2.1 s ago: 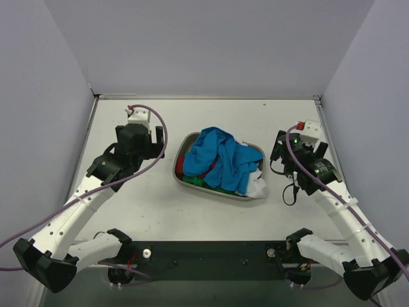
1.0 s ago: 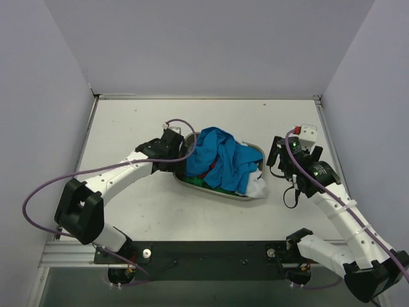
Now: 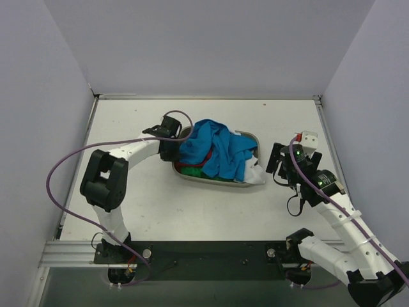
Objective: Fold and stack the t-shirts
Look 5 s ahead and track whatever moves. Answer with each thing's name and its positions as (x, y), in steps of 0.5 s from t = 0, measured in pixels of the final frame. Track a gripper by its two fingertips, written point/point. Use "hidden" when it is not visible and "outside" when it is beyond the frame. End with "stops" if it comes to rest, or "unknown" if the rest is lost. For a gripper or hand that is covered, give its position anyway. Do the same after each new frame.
grey laundry basket: (216, 156) (171, 134) (151, 144) (150, 145) (150, 145) (150, 145) (149, 145) (136, 150) (121, 144) (111, 136) (100, 132)
blue t-shirt: (217, 149) (166, 126) (144, 136) (143, 136) (143, 136) (143, 136) (142, 136) (131, 141) (116, 136) (105, 128) (95, 125)
red t-shirt: (199, 157) (159, 141) (141, 155) (141, 155) (141, 155) (141, 155) (140, 155) (132, 159) (120, 152) (109, 141) (98, 136)
green t-shirt: (204, 171) (169, 149) (156, 160) (156, 160) (156, 160) (156, 160) (155, 160) (149, 162) (140, 154) (131, 142) (121, 136)
white t-shirt: (250, 166) (199, 120) (173, 121) (173, 121) (173, 121) (172, 121) (169, 121) (148, 122) (131, 115) (119, 108) (108, 106)
left gripper: (171, 158)/(175, 159) (135, 159)/(139, 157) (124, 181)/(128, 178) (118, 147)/(147, 136) (147, 141)/(172, 139) (163, 145)/(179, 150) (170, 156)/(182, 161) (161, 156)/(168, 158) (149, 145)/(154, 145) (138, 133)/(143, 133) (125, 127)/(132, 127)
right gripper: (275, 146)/(318, 154) (271, 148)/(314, 155) (267, 150)/(309, 155) (261, 152)/(301, 155) (256, 153)/(296, 155) (255, 154)/(296, 156) (255, 155)/(296, 157) (256, 155)/(296, 158) (254, 157)/(294, 159) (249, 160)/(289, 161) (244, 162)/(282, 161)

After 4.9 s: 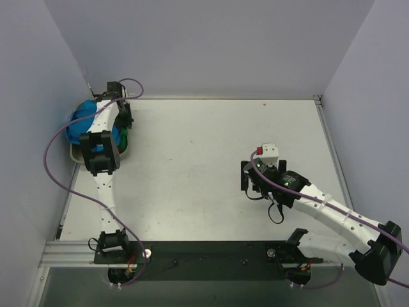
blue t-shirt: (95, 125) (96, 125) (104, 127) (104, 127) (105, 127) (133, 119) (212, 150) (221, 157) stops
left gripper: (125, 127)/(130, 127) (127, 127)/(147, 124) (105, 103)/(134, 98) (104, 116)/(123, 112) (104, 131)/(113, 128) (131, 107)/(136, 105) (212, 144)/(219, 145) (217, 164)/(243, 169) (156, 125)/(188, 125) (155, 130)/(182, 128) (159, 131)/(179, 129)
right gripper: (244, 162)/(282, 161) (243, 162)/(281, 161) (243, 166)/(282, 164) (241, 168)/(279, 166) (239, 171)/(277, 167) (238, 171)/(276, 168) (253, 161)/(295, 164) (261, 162)/(305, 165) (254, 160)/(280, 166) (258, 139)/(285, 148) (252, 132)/(279, 141)

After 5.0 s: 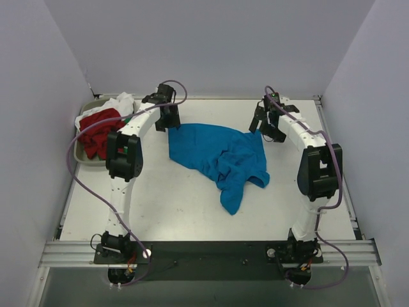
left gripper: (159, 131)/(178, 129) (163, 132)/(178, 129) (166, 130)/(175, 129) (169, 129)/(172, 129) (169, 129)/(172, 129) (165, 129)/(174, 128) (158, 130)/(179, 127) (158, 131)/(178, 128) (158, 130)/(178, 128) (164, 129)/(174, 128) (167, 129)/(171, 128)
right gripper: (251, 131)/(278, 141) (248, 131)/(274, 141) (247, 131)/(272, 140) (247, 132)/(268, 139) (252, 135)/(264, 140) (257, 137)/(260, 138) stops

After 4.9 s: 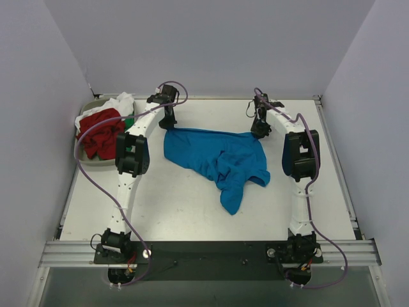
blue t-shirt: (220, 159) (220, 159) (227, 139) (216, 163) (217, 151) (219, 101) (212, 85) (215, 163) (212, 189) stops
left gripper: (167, 129)/(171, 129) (166, 127)/(170, 127) (147, 101)/(149, 100) (128, 112)/(130, 110) (130, 90)/(132, 88) (135, 41)/(137, 39) (127, 62)/(129, 59) (155, 180)/(157, 177) (133, 157)/(153, 174) (141, 122)/(159, 143) (144, 150)/(166, 148)
right gripper: (255, 136)/(258, 138) (256, 134)/(259, 136) (280, 122)/(282, 125) (302, 130)/(304, 133) (305, 109)/(307, 111) (295, 58)/(296, 61) (284, 71)/(286, 73) (260, 191)/(262, 193) (264, 192)/(273, 204) (258, 156)/(289, 164) (250, 137)/(278, 145)

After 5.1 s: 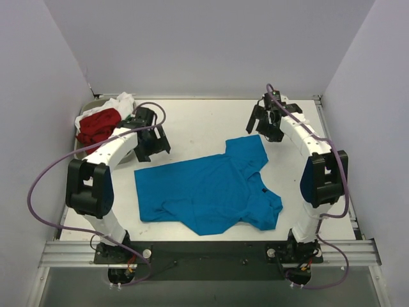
blue t-shirt: (212, 191) (212, 191) (212, 189) (217, 176) (220, 161) (220, 149) (221, 145) stops
left gripper: (144, 161)/(169, 151) (152, 183)/(178, 177) (157, 185)/(181, 180) (165, 166)/(187, 161) (167, 145)/(185, 135) (171, 126)/(185, 113) (171, 115)/(190, 104) (173, 122)/(197, 116) (183, 139)/(202, 140) (183, 139)/(196, 140) (185, 141)/(190, 141)
right gripper: (248, 132)/(273, 141) (223, 155)/(251, 155) (222, 160)/(247, 161) (232, 147)/(253, 151) (241, 129)/(260, 137) (243, 116)/(261, 125) (243, 124)/(266, 131) (245, 145)/(273, 153) (247, 163)/(275, 170) (244, 168)/(272, 174) (240, 171)/(269, 175)

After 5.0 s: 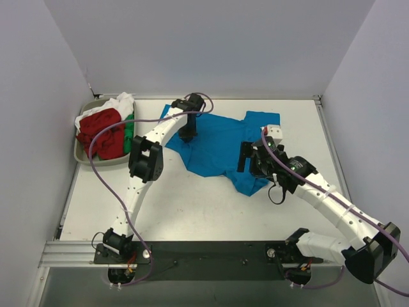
blue t-shirt: (221, 145) (219, 146) (213, 150) (210, 152) (210, 152) (210, 152) (210, 153) (210, 156) stops
left gripper: (185, 141)/(189, 141) (167, 155)/(171, 155) (151, 177)/(160, 174) (146, 175)/(165, 167) (152, 173)/(171, 165) (150, 173)/(169, 165) (149, 174)/(168, 166) (150, 174)/(168, 166) (150, 175)/(169, 167) (160, 148)/(177, 142) (161, 141)/(176, 138)
right gripper: (240, 171)/(269, 175) (233, 177)/(264, 178) (230, 180)/(262, 180) (232, 177)/(263, 177) (236, 168)/(259, 169) (240, 172)/(251, 173) (241, 176)/(248, 176) (240, 178)/(246, 179) (239, 180)/(245, 182) (236, 156)/(261, 159) (233, 141)/(258, 146)

